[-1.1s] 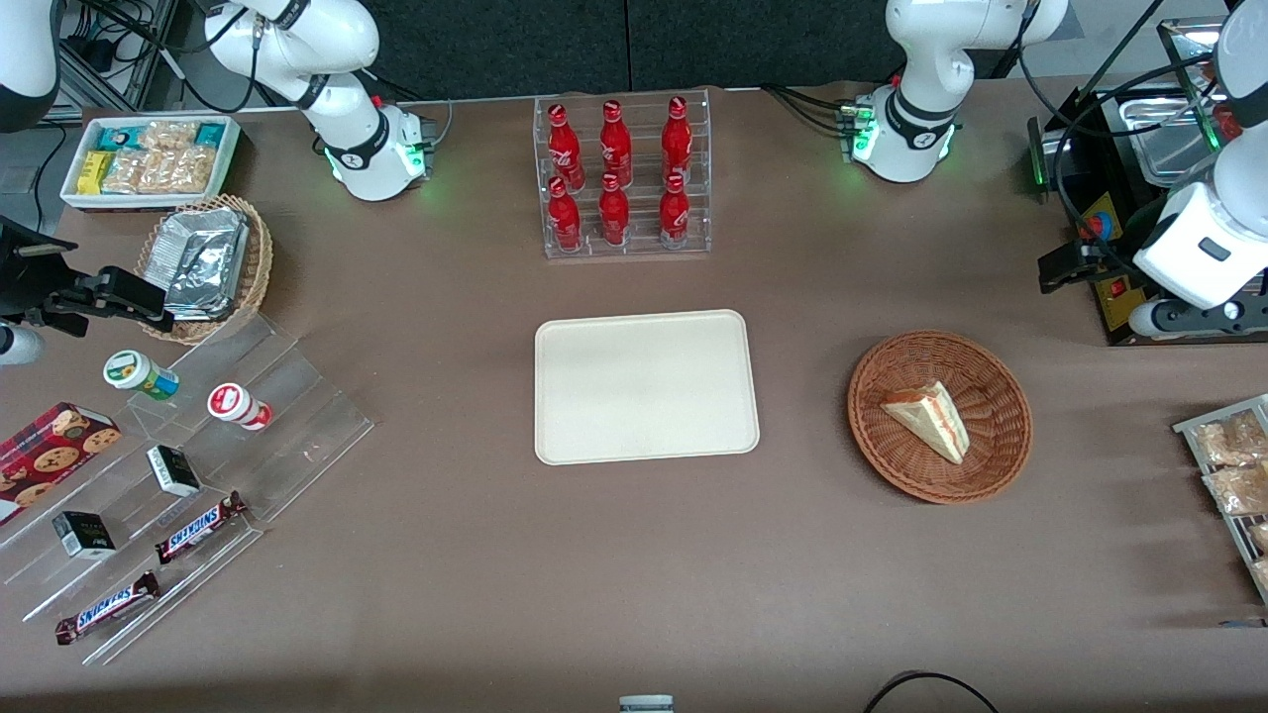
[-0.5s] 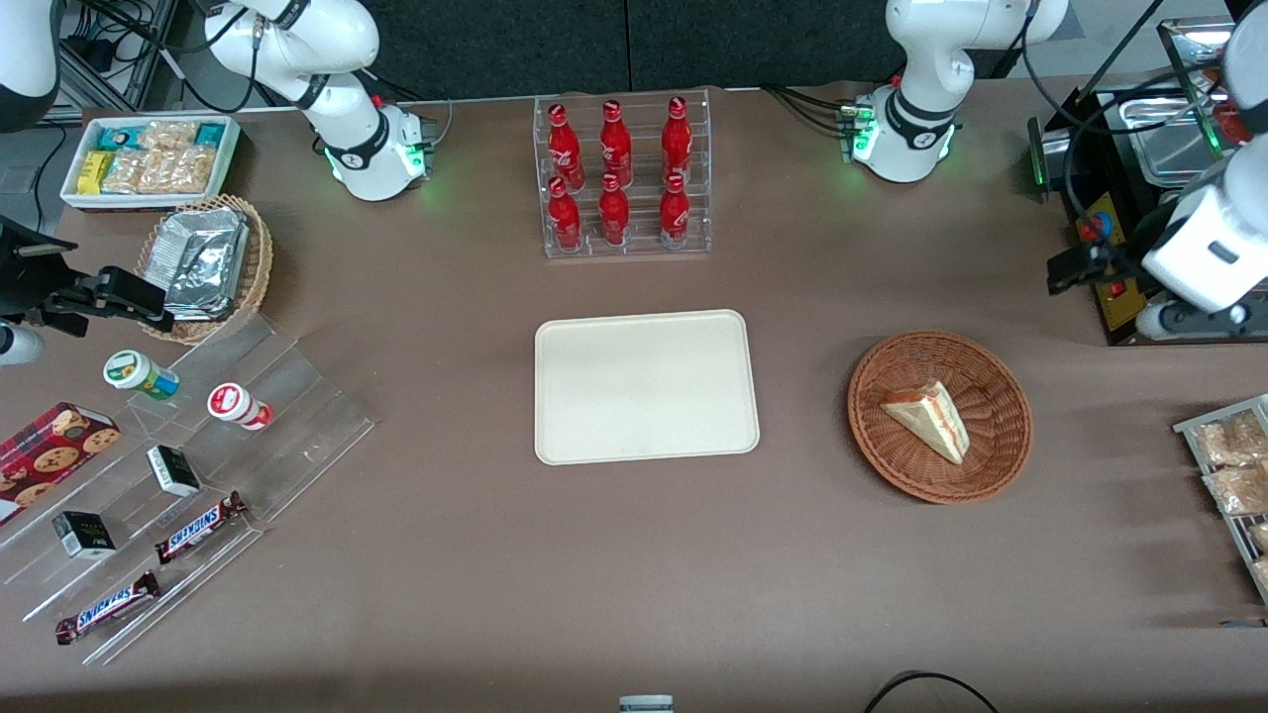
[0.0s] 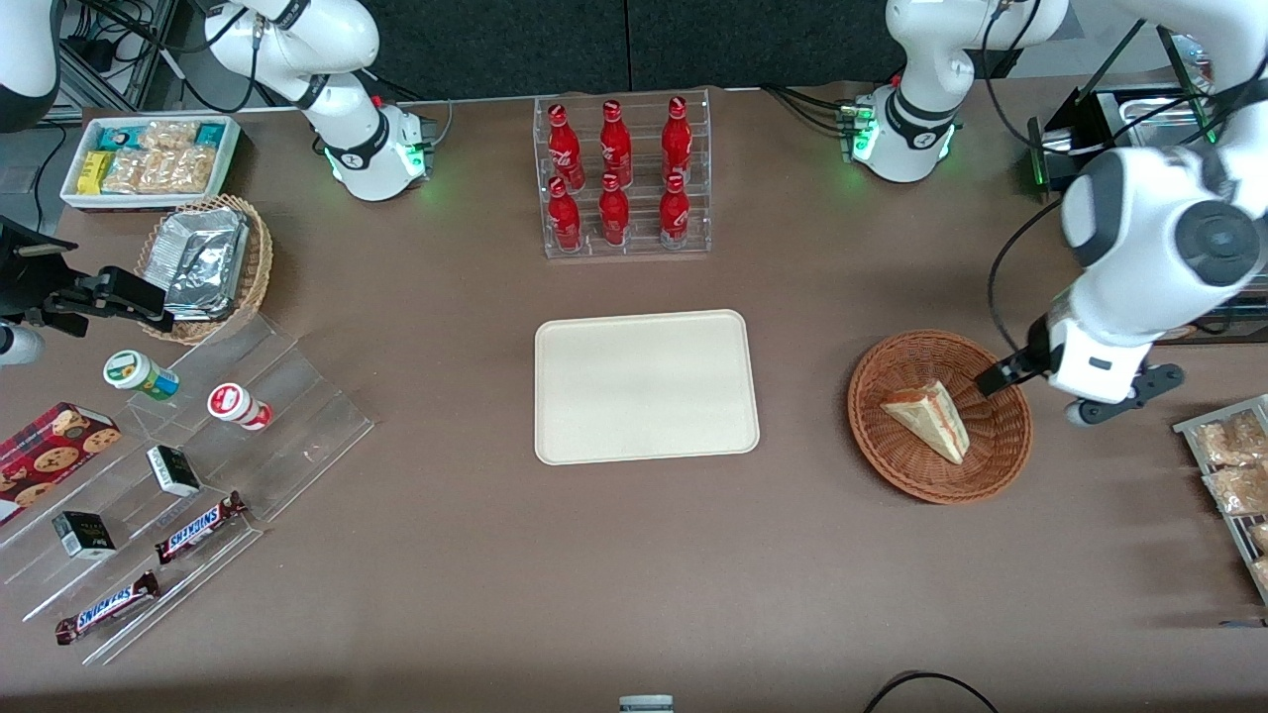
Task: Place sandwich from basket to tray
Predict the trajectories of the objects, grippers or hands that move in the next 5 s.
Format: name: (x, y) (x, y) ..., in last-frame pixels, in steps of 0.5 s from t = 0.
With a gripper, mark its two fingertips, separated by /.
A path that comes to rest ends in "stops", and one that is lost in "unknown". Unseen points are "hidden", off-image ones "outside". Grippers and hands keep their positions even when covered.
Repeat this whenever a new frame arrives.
triangular sandwich: (931, 418) (931, 418) (931, 418) (935, 423) (932, 386) (778, 371) (672, 395) (642, 395) (641, 386) stops
gripper: (986, 387)/(1043, 362) (927, 416)/(965, 379) (912, 421)/(945, 388) (922, 417)/(934, 405) (929, 368)/(938, 362) (760, 333)/(772, 330) (662, 363)/(672, 362) (627, 368)/(636, 367) (636, 363)/(646, 363) (619, 359)/(662, 358) (683, 351)/(747, 339)

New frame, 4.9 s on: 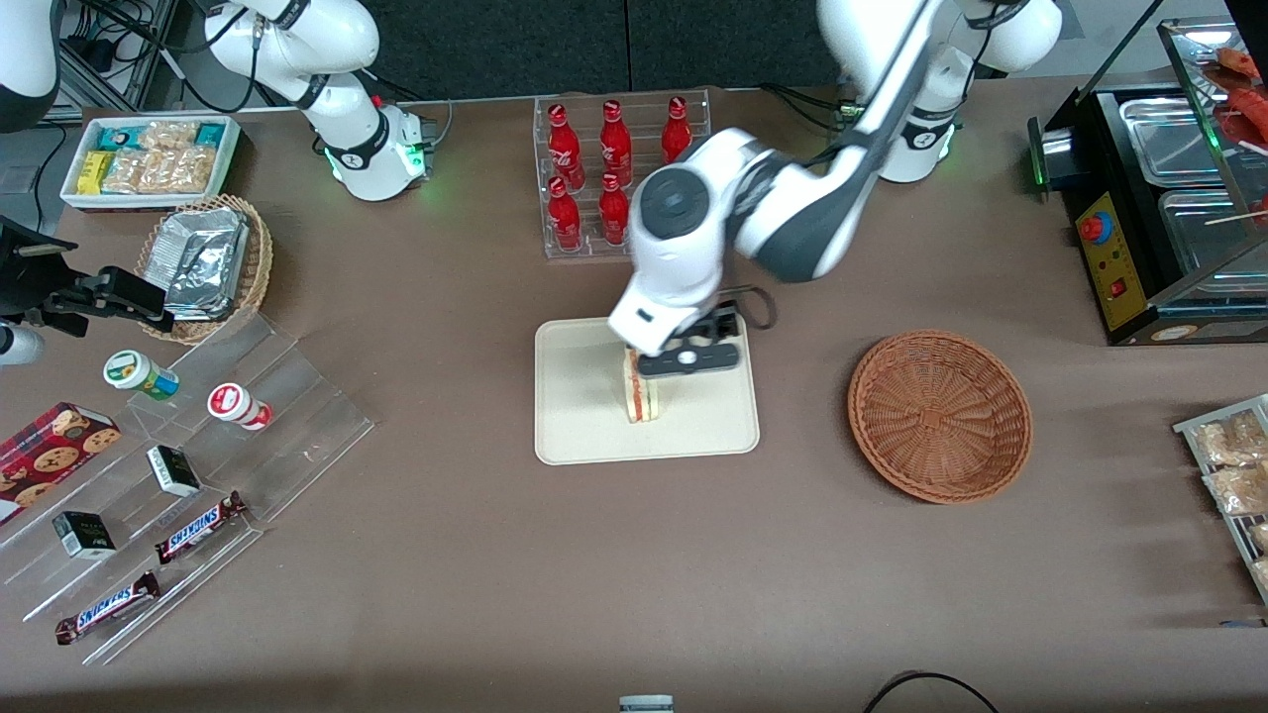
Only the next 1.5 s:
gripper: (654, 352)/(715, 344) (818, 333)/(889, 315) (975, 286)/(1055, 279) (1038, 231)/(1119, 229)

